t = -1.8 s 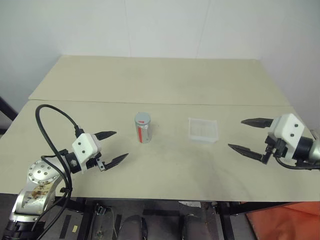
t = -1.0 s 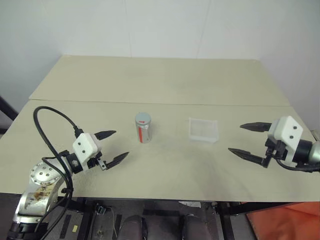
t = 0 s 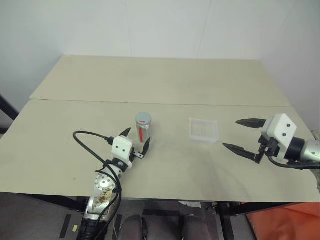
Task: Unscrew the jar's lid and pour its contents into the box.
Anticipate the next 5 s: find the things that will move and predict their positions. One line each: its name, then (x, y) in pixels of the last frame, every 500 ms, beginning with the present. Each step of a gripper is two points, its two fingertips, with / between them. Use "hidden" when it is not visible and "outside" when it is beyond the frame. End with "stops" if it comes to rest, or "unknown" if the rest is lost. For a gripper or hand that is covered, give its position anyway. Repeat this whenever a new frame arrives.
silver jar with red stripe: (144, 130) (144, 130) (143, 129) (143, 129) (151, 132) (161, 134) (166, 135) (168, 136) (169, 137) (171, 138) (172, 138)
gray lid with red arrow: (143, 119) (143, 119) (142, 118) (143, 118) (151, 121) (162, 123) (167, 125) (169, 126) (170, 128) (173, 129) (173, 129)
left gripper: (131, 127)/(150, 137) (134, 124)/(153, 130) (135, 122)/(153, 126) (136, 122)/(152, 124) (145, 124)/(160, 128) (155, 125)/(170, 134) (160, 127)/(175, 137) (161, 128)/(176, 138) (162, 129)/(177, 139) (165, 130)/(180, 142) (166, 130)/(182, 142)
right gripper: (235, 122)/(222, 143) (236, 119)/(222, 141) (237, 119)/(223, 140) (234, 116)/(219, 136) (203, 114)/(187, 131) (177, 114)/(161, 129) (171, 115)/(155, 130) (169, 116)/(155, 129) (167, 118)/(158, 132) (164, 121)/(164, 137) (160, 120)/(167, 140)

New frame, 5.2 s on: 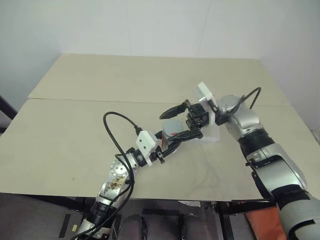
silver jar with red stripe: (171, 138) (171, 139) (170, 131) (170, 131) (170, 131) (170, 133) (169, 134) (173, 137) stops
gray lid with red arrow: (173, 128) (173, 129) (171, 121) (171, 121) (170, 121) (170, 122) (170, 124) (175, 129) stops
left gripper: (166, 130)/(182, 141) (166, 130)/(182, 139) (163, 123)/(179, 134) (163, 123)/(181, 130) (163, 123)/(180, 130) (163, 124)/(181, 131) (162, 126)/(178, 135) (166, 130)/(182, 142) (169, 132)/(185, 142) stops
right gripper: (159, 119)/(167, 140) (180, 114)/(183, 140) (178, 104)/(160, 122) (176, 108)/(156, 121) (173, 110)/(154, 124) (173, 108)/(153, 121) (170, 112)/(157, 122) (170, 117)/(163, 133) (174, 118)/(170, 137) (178, 115)/(177, 138) (182, 113)/(183, 140)

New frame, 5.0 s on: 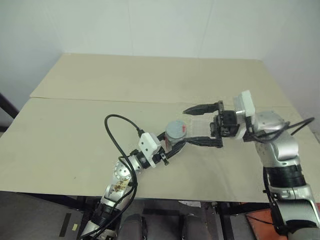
gray lid with red arrow: (176, 130) (175, 124) (176, 125) (176, 125) (174, 125) stops
left gripper: (169, 131)/(186, 140) (167, 126)/(184, 136) (168, 127)/(186, 134) (168, 127)/(186, 134) (166, 127)/(184, 134) (165, 127)/(182, 134) (164, 127)/(181, 134) stops
right gripper: (182, 113)/(183, 140) (178, 108)/(165, 131) (174, 109)/(159, 129) (178, 109)/(162, 127) (186, 111)/(170, 129) (194, 114)/(178, 132) (195, 116)/(178, 133) (186, 113)/(170, 131) (177, 110)/(161, 128) (180, 113)/(164, 131) (188, 117)/(173, 135)

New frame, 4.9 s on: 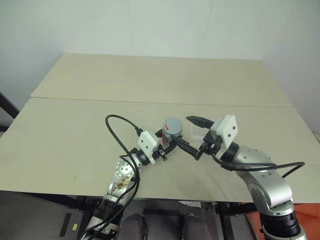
silver jar with red stripe: (172, 135) (172, 136) (172, 136) (173, 136) (173, 137) (173, 136) (172, 136) (172, 136) (171, 136) (178, 111) (198, 103)
gray lid with red arrow: (173, 126) (173, 127) (173, 127) (174, 127) (174, 128) (174, 126) (191, 135) (213, 147) (235, 158) (236, 159) (240, 161)
left gripper: (166, 128)/(182, 136) (166, 128)/(182, 136) (166, 129)/(183, 137) (166, 129)/(183, 137) (167, 130)/(183, 139) (167, 129)/(183, 138) (166, 128)/(182, 138) (166, 128)/(182, 137) (166, 128)/(182, 137) (173, 106)/(187, 113) (201, 98)/(208, 99)
right gripper: (186, 118)/(170, 136) (197, 116)/(181, 133) (193, 116)/(179, 136) (180, 114)/(167, 135) (174, 116)/(163, 132) (173, 116)/(162, 130) (191, 126)/(180, 138) (214, 139)/(202, 147) (237, 151)/(224, 157) (249, 134)/(229, 143) (248, 132)/(227, 142)

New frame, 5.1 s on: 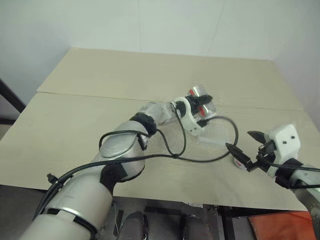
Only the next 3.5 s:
silver jar with red stripe: (203, 102) (209, 108) (190, 108) (171, 109) (169, 115) (166, 117) stops
gray lid with red arrow: (241, 161) (240, 161) (238, 160) (237, 159) stops
left gripper: (207, 97)/(213, 97) (215, 106)/(219, 107) (191, 106)/(200, 108) (166, 106)/(180, 109) (162, 112)/(177, 114) (158, 115)/(179, 121) (146, 116)/(163, 127) (117, 130)/(128, 149)
right gripper: (247, 132)/(226, 143) (250, 137)/(229, 147) (243, 135)/(223, 145) (237, 132)/(217, 142) (234, 133)/(214, 143) (235, 132)/(215, 143) (235, 135)/(217, 146) (264, 140)/(250, 159)

